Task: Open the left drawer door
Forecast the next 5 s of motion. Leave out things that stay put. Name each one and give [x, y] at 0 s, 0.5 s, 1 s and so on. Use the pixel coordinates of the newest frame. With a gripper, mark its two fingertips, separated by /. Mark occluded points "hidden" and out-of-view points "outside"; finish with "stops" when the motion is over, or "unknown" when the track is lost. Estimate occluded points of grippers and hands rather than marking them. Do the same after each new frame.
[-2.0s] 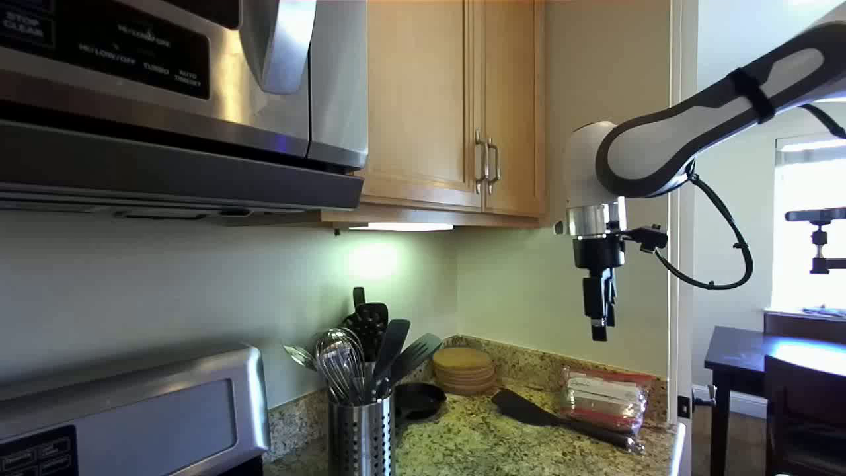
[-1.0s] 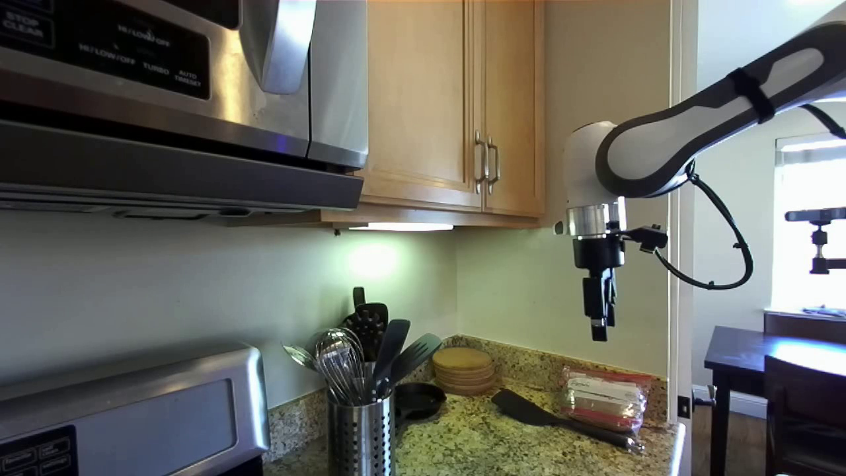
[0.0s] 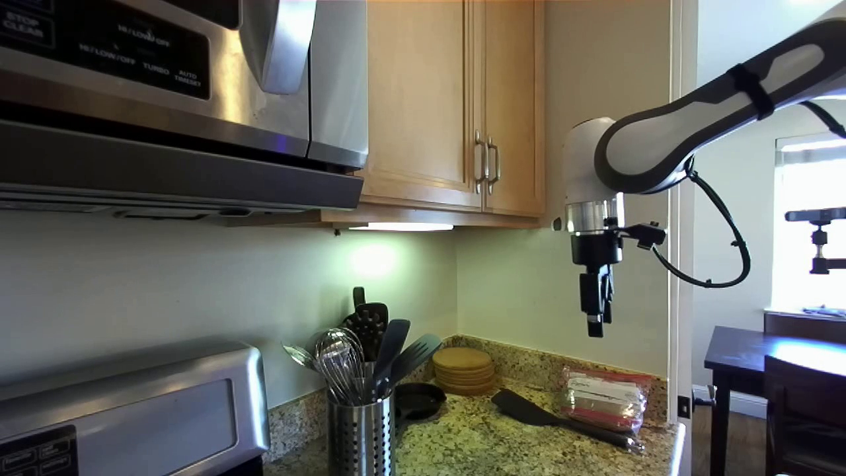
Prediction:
gripper: [605, 322]/[597, 336] [599, 281]/[583, 290] [590, 252]/[568, 251] [552, 237]/[526, 234] [549, 233]/[523, 230] [529, 192]/[503, 184] [512, 165]/[485, 153] [491, 171]/[467, 161] [483, 166]/[472, 161] [485, 163]/[481, 162] [494, 161]/[490, 160]

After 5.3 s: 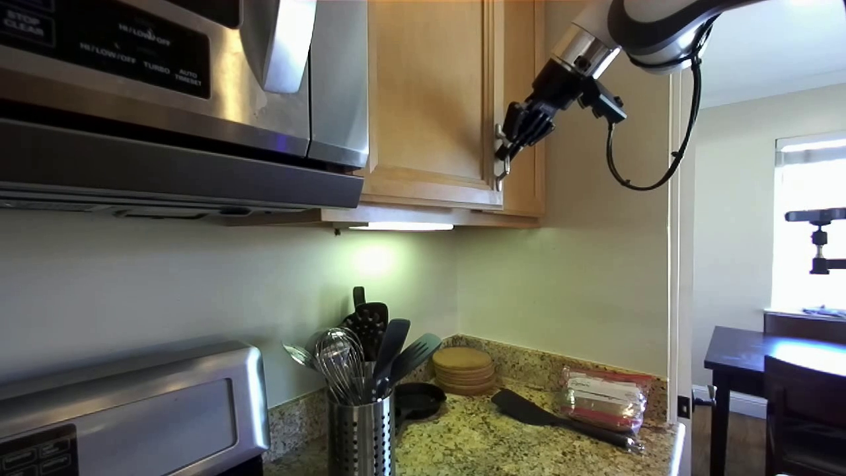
gripper: [504, 159]/[500, 158] [506, 159]/[502, 157] [501, 159]/[497, 158] [498, 160]/[493, 159] [497, 160]/[493, 159] [496, 160]/[492, 159] [510, 203]/[496, 202] [556, 177]/[536, 174] [567, 121]/[545, 112] [546, 130]/[518, 122] [518, 156]/[489, 150]

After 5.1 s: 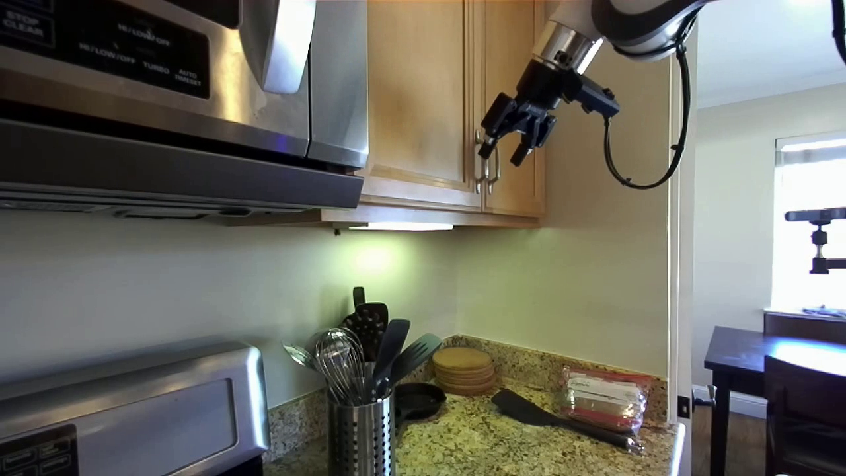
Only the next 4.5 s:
wooden cabinet door with metal handle: [422, 102] [422, 102] [422, 102] [429, 101] [449, 100] [470, 99] [480, 99] stops
gripper: [513, 163]/[484, 157] [500, 169]/[474, 164] [489, 169]/[476, 166] [486, 167]/[482, 166] [512, 161]/[508, 160] [570, 140]/[566, 139] [601, 113]/[599, 112] [633, 132]/[632, 129] [629, 162]/[623, 160] [612, 203]/[601, 205]

